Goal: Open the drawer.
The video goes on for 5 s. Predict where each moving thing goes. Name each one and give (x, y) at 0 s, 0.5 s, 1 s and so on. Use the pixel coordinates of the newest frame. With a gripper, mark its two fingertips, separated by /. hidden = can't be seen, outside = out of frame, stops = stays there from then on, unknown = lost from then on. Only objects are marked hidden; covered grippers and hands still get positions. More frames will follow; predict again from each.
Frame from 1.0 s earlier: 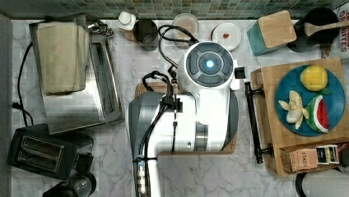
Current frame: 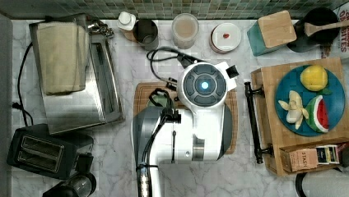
wooden drawer with black handle: (290, 120) (290, 120) (290, 120) (290, 120) (290, 120) (290, 120) (290, 120) (290, 120) (290, 120) (288, 120) (276, 121)
gripper: (206, 96)/(179, 87) (224, 100)/(197, 101) (259, 111)/(232, 111) (264, 108)/(237, 109) (261, 111)/(236, 114) (269, 121)/(244, 122) (269, 117)/(245, 115) (264, 118)/(240, 117) (261, 118)/(238, 120) (261, 118)/(238, 121) (244, 117)/(222, 117)

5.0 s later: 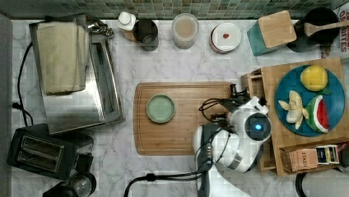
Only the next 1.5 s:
wooden drawer with black handle: (276, 121) (243, 126) (239, 127) (235, 127)
gripper: (244, 117)/(222, 117) (203, 121)/(181, 123) (198, 123)/(176, 125) (198, 123)/(176, 125)

